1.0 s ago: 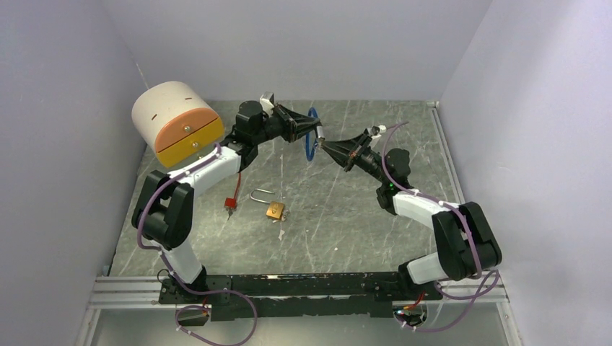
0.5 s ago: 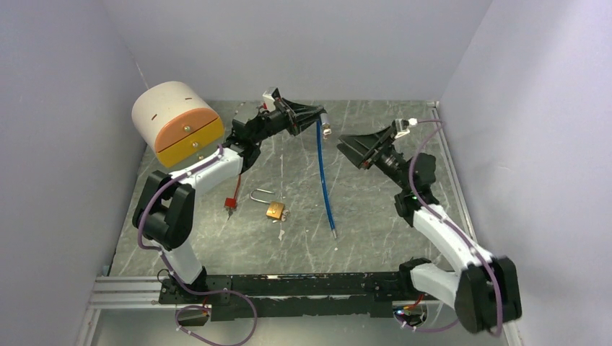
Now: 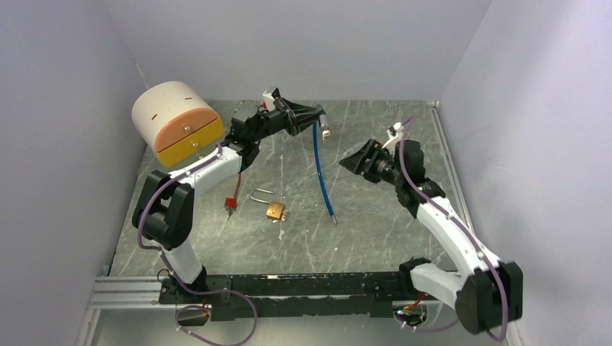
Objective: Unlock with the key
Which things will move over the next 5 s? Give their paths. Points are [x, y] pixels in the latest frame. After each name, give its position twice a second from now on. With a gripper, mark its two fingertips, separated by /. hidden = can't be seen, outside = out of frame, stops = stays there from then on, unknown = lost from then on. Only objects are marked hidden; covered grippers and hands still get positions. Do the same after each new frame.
blue cable lock: [320, 162] [317, 164] [318, 162] [332, 149] [327, 161] [324, 165] [326, 167] [327, 169] [325, 169] [325, 169] [322, 160]
small silver key: [326, 134] [317, 155] [311, 155] [296, 168] [282, 189] [275, 198] [274, 198] [268, 196] [267, 194] [265, 195] [268, 181]
robot's left gripper: [323, 112]/[323, 110] [314, 132]/[314, 131] [309, 132]/[309, 131] [298, 145]/[298, 144] [282, 156]/[284, 154] [271, 159]/[279, 154] [276, 182]/[289, 183] [273, 184]/[275, 184] [272, 170]/[274, 170] [270, 185]/[275, 186] [266, 160]/[270, 161]
robot's right gripper: [341, 162]/[352, 167] [323, 201]/[334, 203] [333, 208]/[333, 208] [370, 197]/[371, 198] [376, 203]/[376, 203] [372, 202]/[373, 202] [363, 197]/[370, 199] [364, 200]/[371, 202] [363, 200]/[370, 203] [360, 207]/[367, 210] [356, 204]/[363, 207]

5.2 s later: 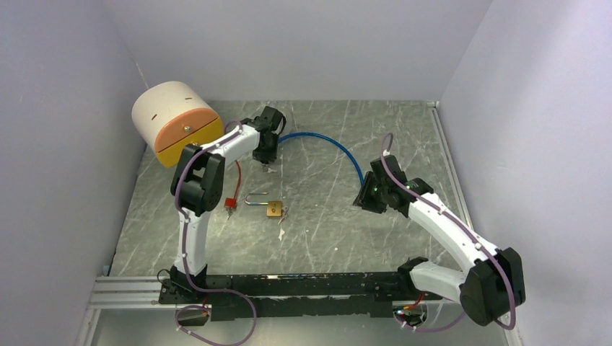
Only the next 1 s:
robot's left gripper: [263, 161]/[270, 162] [256, 159]/[278, 161] [210, 131]/[241, 127]
robot's right gripper: [355, 203]/[363, 206] [356, 199]/[370, 205] [390, 158]/[421, 168]

